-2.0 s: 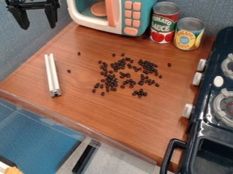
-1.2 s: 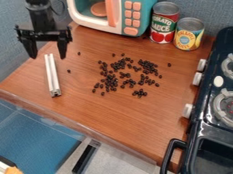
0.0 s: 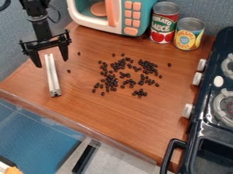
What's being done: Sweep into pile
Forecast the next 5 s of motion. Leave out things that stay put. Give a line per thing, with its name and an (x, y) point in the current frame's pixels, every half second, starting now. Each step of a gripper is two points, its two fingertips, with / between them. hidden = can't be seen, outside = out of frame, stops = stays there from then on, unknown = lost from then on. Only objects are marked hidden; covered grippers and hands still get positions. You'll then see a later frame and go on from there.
silver aluminium bar: (52, 76) (54, 74) (62, 67) (70, 60) (116, 53) (161, 55) (175, 61) (179, 59) (176, 62) (169, 65) (156, 68)
black robot gripper: (40, 67)/(66, 61) (41, 80)/(66, 75) (52, 72)/(73, 68) (64, 65)/(79, 62) (110, 57)/(125, 54) (154, 59)/(168, 55) (170, 64)/(182, 61) (174, 61)/(186, 58) (171, 65)/(184, 61) (164, 67)/(176, 64) (150, 69)/(163, 66)

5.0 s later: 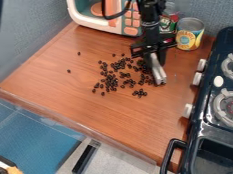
silver aluminium bar: (156, 68) (139, 68) (118, 66) (94, 66) (75, 66) (101, 54) (138, 64) (145, 86) (144, 98) (121, 93) (94, 87)
black beans: (124, 75) (120, 75) (111, 77) (96, 77) (83, 77) (81, 78) (81, 78) (81, 78) (80, 78) (77, 78) (70, 78)
black robot gripper: (150, 69)/(163, 66) (132, 69)/(145, 66) (112, 68)/(124, 64) (88, 68)/(100, 65) (68, 69)/(81, 66) (96, 58)/(108, 52) (131, 67)/(144, 62) (138, 88)/(152, 86) (137, 100)/(151, 99) (114, 95)/(128, 94) (88, 89)/(101, 87)

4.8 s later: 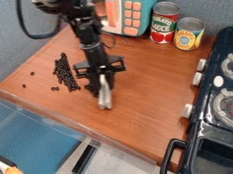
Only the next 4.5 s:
silver aluminium bar: (104, 89) (84, 83) (83, 69) (105, 53) (121, 57) (127, 57) (120, 50) (104, 51) (92, 56) (81, 60)
black beans: (74, 78) (65, 78) (55, 78) (51, 78) stops
black robot gripper: (98, 91)/(111, 89) (77, 84)/(91, 82) (76, 71)/(90, 68) (98, 55)/(112, 52) (115, 58)/(128, 56) (121, 58)/(133, 56) (114, 52)/(126, 49) (98, 54)/(109, 49) (86, 59)/(98, 53) (75, 63)/(87, 57)

